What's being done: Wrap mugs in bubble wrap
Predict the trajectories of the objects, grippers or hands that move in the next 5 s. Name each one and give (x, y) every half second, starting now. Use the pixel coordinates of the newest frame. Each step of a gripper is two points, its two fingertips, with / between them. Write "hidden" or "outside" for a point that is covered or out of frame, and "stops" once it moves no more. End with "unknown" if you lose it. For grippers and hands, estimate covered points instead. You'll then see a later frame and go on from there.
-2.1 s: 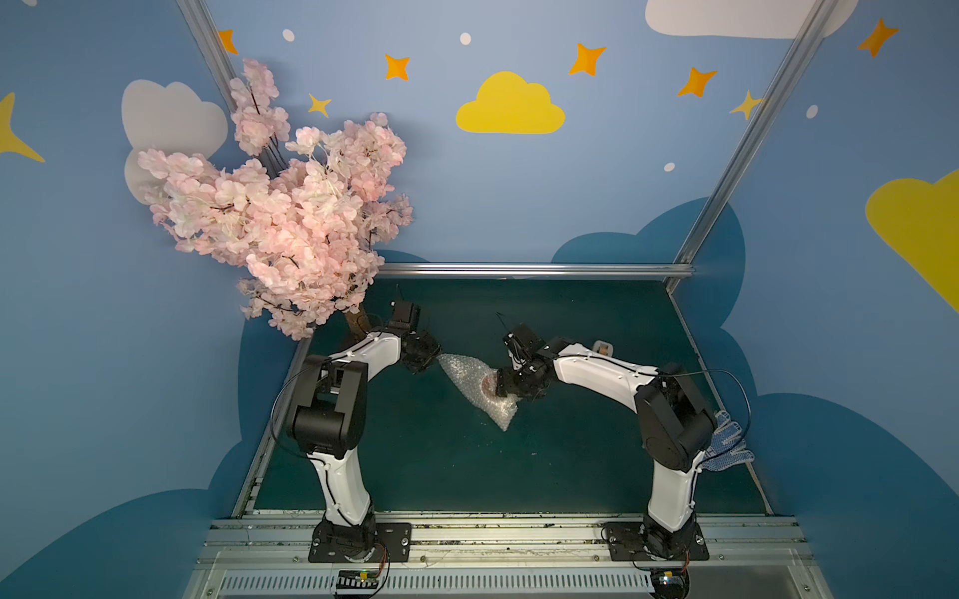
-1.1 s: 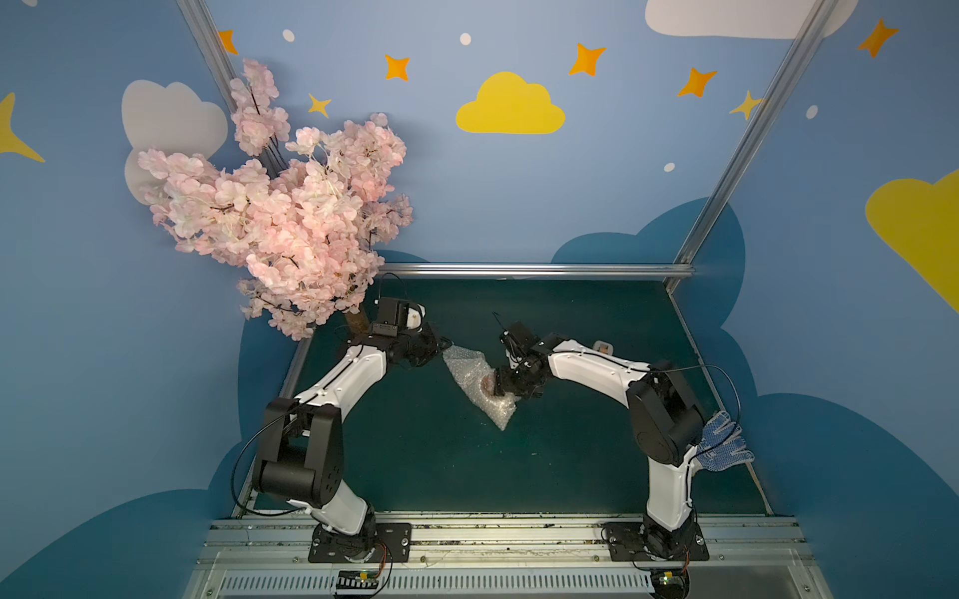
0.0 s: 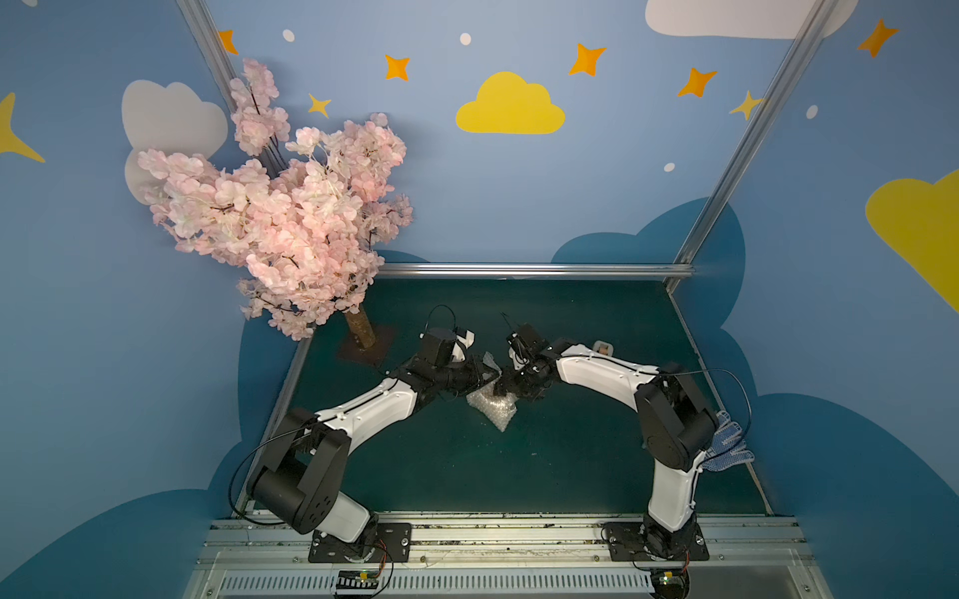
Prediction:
robot's left gripper: (501, 374)/(501, 374) (503, 378)/(504, 378) (507, 389)/(507, 389) (509, 390)/(509, 390) (508, 390)/(511, 389) (497, 378)/(502, 377) (476, 383)/(492, 381) (481, 389)/(497, 388) (483, 387)/(499, 385) (482, 384)/(500, 383) (464, 375)/(485, 370)
robot's right gripper: (494, 393)/(517, 396) (507, 384)/(530, 388) (509, 374)/(532, 378) (498, 376)/(520, 381) (499, 379)/(522, 383) (499, 381)/(522, 385) (499, 381)/(522, 386) (500, 382)/(524, 387) (500, 383)/(524, 386) (500, 390)/(520, 393) (492, 389)/(509, 398)

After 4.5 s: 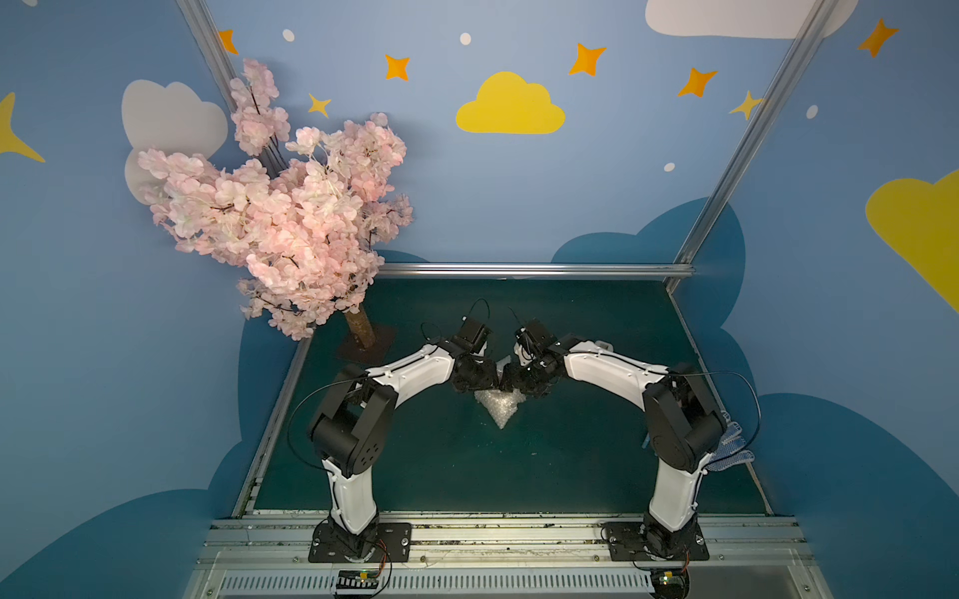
robot's left gripper: (482, 384)/(500, 383) (464, 375)/(485, 370) (466, 386)/(486, 380) (473, 388)/(488, 384) (478, 383)/(493, 382) stops
robot's right gripper: (500, 390)/(520, 393) (492, 389)/(509, 398) (489, 389)/(505, 401) (492, 383)/(512, 395) (573, 363)/(590, 372) (604, 364)/(610, 373) (601, 361)/(607, 370) (595, 358)/(600, 366) stops

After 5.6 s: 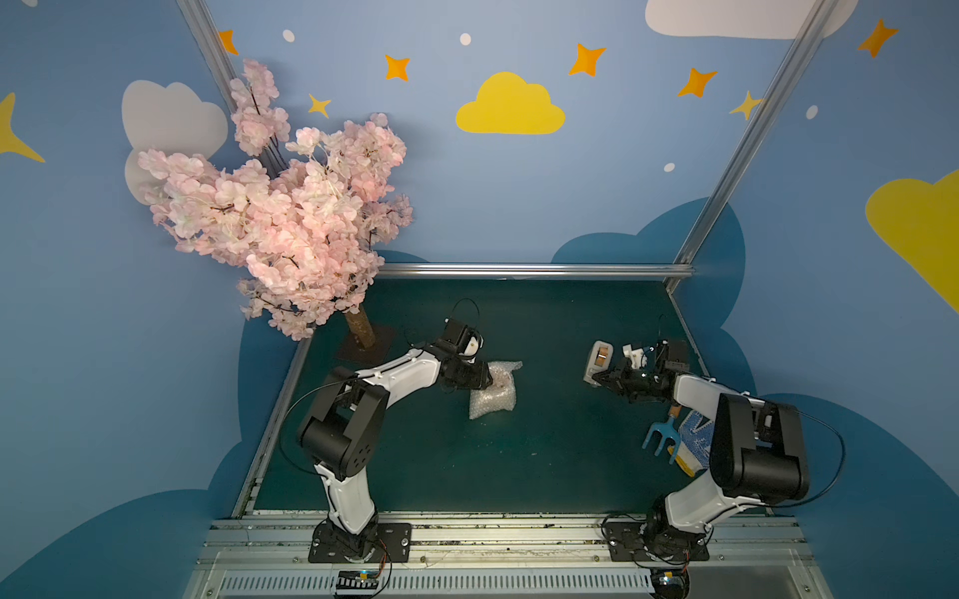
strip of clear tape: (595, 373) (591, 389) (591, 396) (590, 403) (580, 396) (550, 381) (514, 383) (503, 389) stops
robot's right gripper: (593, 376)/(593, 376) (591, 386)/(591, 386) (590, 394)/(590, 394) (591, 405)/(591, 405) (591, 398)/(591, 398) (548, 372)/(548, 372) (508, 381)/(508, 381) (503, 385)/(503, 385) (503, 393)/(503, 393) stops

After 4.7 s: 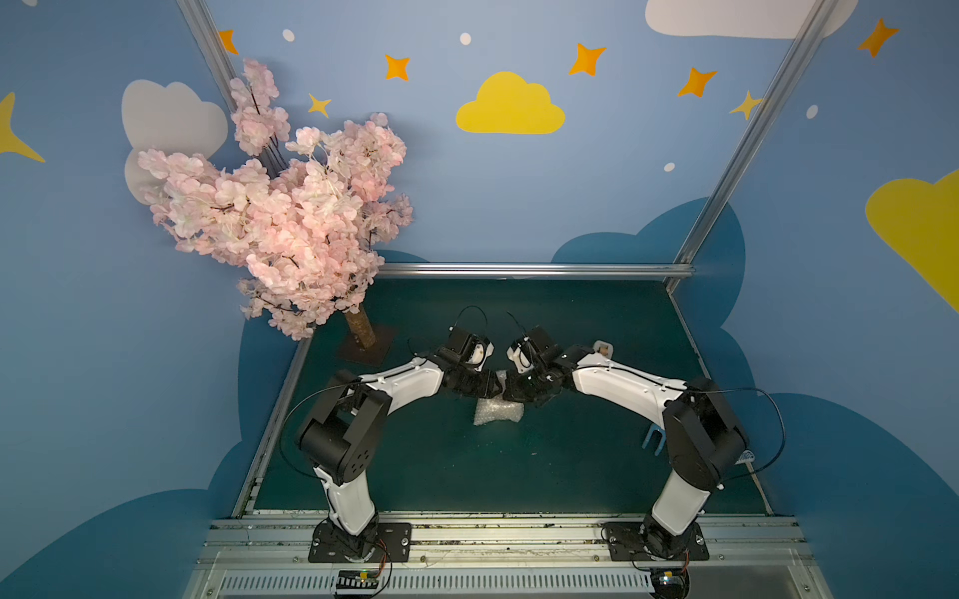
robot's right gripper: (504, 398)/(504, 398) (505, 396)/(505, 396) (500, 393)/(512, 391) (507, 381)/(526, 379) (504, 386)/(527, 385) (511, 389)/(528, 390) (508, 383)/(529, 384) stops

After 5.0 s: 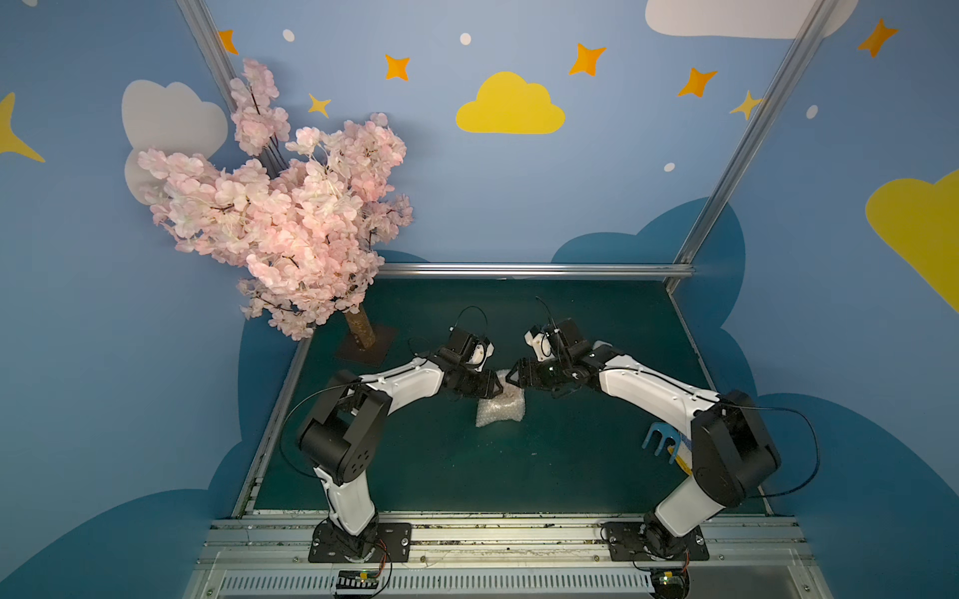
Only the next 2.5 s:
robot's left gripper: (492, 390)/(505, 391) (492, 390)/(505, 391) (478, 384)/(499, 385) (429, 374)/(457, 373) (362, 398)/(391, 394) (376, 372)/(398, 370)
robot's right gripper: (506, 379)/(526, 381) (506, 400)/(525, 401) (513, 376)/(535, 375) (564, 362)/(592, 364) (616, 370)/(650, 374) (612, 361)/(644, 363)

